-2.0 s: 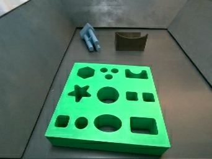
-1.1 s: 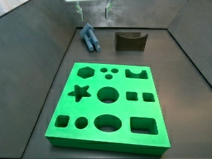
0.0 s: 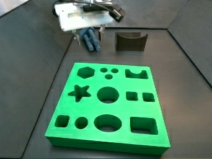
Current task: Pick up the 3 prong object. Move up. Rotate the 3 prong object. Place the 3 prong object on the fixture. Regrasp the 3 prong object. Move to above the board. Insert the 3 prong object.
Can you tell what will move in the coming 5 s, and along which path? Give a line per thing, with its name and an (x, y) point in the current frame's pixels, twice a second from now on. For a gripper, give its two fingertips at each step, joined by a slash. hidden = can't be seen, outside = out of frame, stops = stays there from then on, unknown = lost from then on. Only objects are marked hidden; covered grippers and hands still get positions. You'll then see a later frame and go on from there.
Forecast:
blue three-prong object: (90, 37) (89, 37) (86, 37) (85, 37) (86, 34) (86, 28) (90, 14) (92, 8) (95, 8) (100, 9) (104, 10)
gripper: (100, 41)/(82, 45) (99, 47)/(82, 52) (94, 48)/(86, 51) (93, 48)/(85, 50) (94, 48)/(86, 50) (94, 40)/(86, 42) (98, 27)/(90, 29) (99, 20)/(91, 21) (99, 21)/(91, 21) stops

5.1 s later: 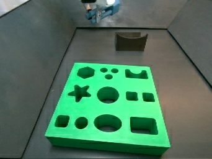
blue three-prong object: (105, 10) (107, 11) (108, 12) (107, 14) (107, 15) (104, 17) (97, 18) (92, 20) (91, 26) (93, 34) (95, 42)
gripper: (98, 22)/(92, 20) (97, 22)/(93, 20) (95, 22)/(95, 19) (94, 22)/(96, 19) (92, 22)/(97, 20) (91, 22)/(98, 20) (91, 22)/(99, 20) (91, 21)/(99, 21) (91, 27)/(99, 27) (91, 38)/(99, 37) (87, 40)/(104, 39)

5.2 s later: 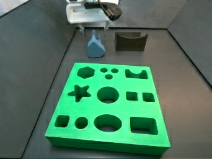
gripper: (87, 37)/(104, 36) (86, 26)/(105, 24) (85, 22)/(104, 19) (86, 24)/(103, 19) (88, 25)/(100, 18) (91, 25)/(98, 18) (95, 25)/(94, 18) (98, 25)/(92, 19) (101, 24)/(89, 19) (103, 22)/(87, 20) (104, 21)/(85, 22)

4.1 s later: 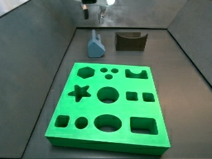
gripper: (102, 23)/(88, 20) (103, 22)/(86, 21) (104, 21)/(85, 22) (104, 26)/(85, 27) (104, 35)/(86, 36) (104, 41)/(86, 42) stops

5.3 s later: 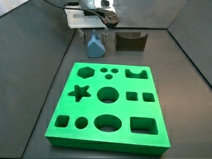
blue three-prong object: (96, 45) (96, 45) (95, 42) (93, 37) (92, 32) (91, 19) (93, 14) (100, 23) (110, 31) (122, 22) (134, 10)
gripper: (104, 41)/(86, 42) (104, 41)/(86, 42) (99, 41)/(91, 42) (99, 33)/(91, 33) (99, 23)/(91, 24) (99, 11)/(90, 12) (99, 3)/(89, 3) (108, 15)/(98, 16) (116, 22)/(106, 22) (125, 22)/(115, 22) (134, 5)/(124, 5)

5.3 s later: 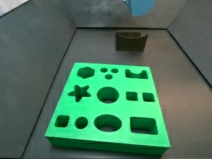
blue three-prong object: (139, 3) (137, 9) (135, 24) (135, 26) (134, 30) stops
gripper: (137, 3)/(128, 3) (136, 14)/(127, 14) (134, 32)/(126, 32) (134, 41)/(126, 40) (140, 39)/(122, 39) (143, 26)/(123, 26) (147, 13)/(126, 12) outside outside outside outside

